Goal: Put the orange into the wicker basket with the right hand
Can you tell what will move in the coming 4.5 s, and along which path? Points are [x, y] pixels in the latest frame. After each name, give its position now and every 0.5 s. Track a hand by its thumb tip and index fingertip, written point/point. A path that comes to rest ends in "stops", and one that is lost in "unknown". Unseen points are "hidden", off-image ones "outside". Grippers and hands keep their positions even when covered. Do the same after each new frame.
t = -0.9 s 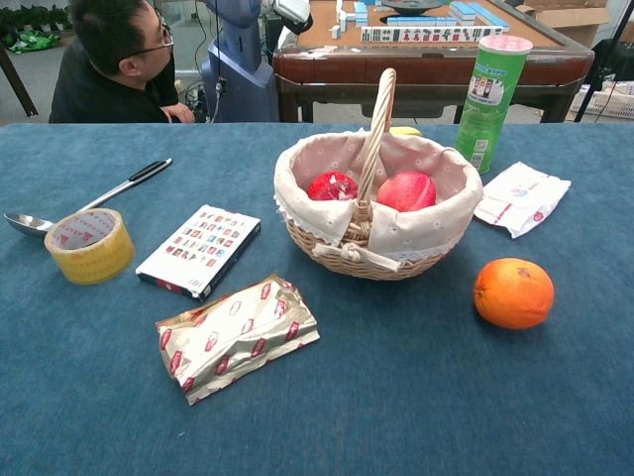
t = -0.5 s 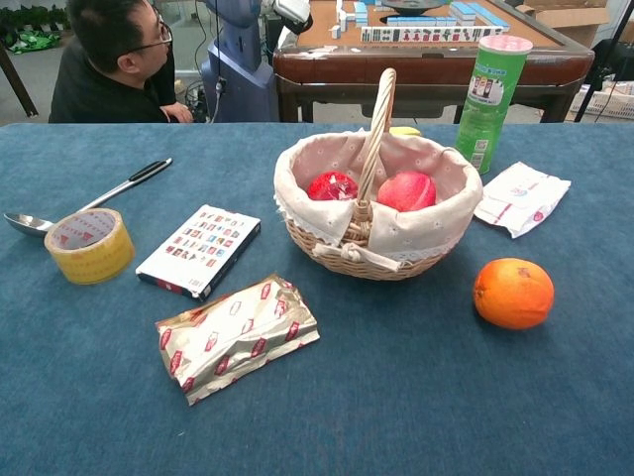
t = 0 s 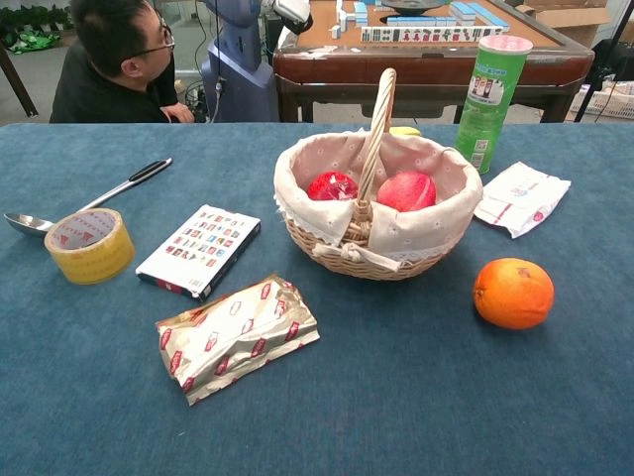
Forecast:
orange: [513, 294] [513, 294] [513, 294] [513, 294] [517, 300] [555, 252] [544, 152] [470, 146] [429, 202] [429, 202]
right robot hand: outside [632, 290]/[596, 205] [596, 305]/[526, 230] [560, 316]/[494, 247] [548, 331]/[484, 265] [584, 287]/[522, 213] [570, 186]/[514, 113] [494, 175]/[445, 108] [493, 172]/[441, 96] outside

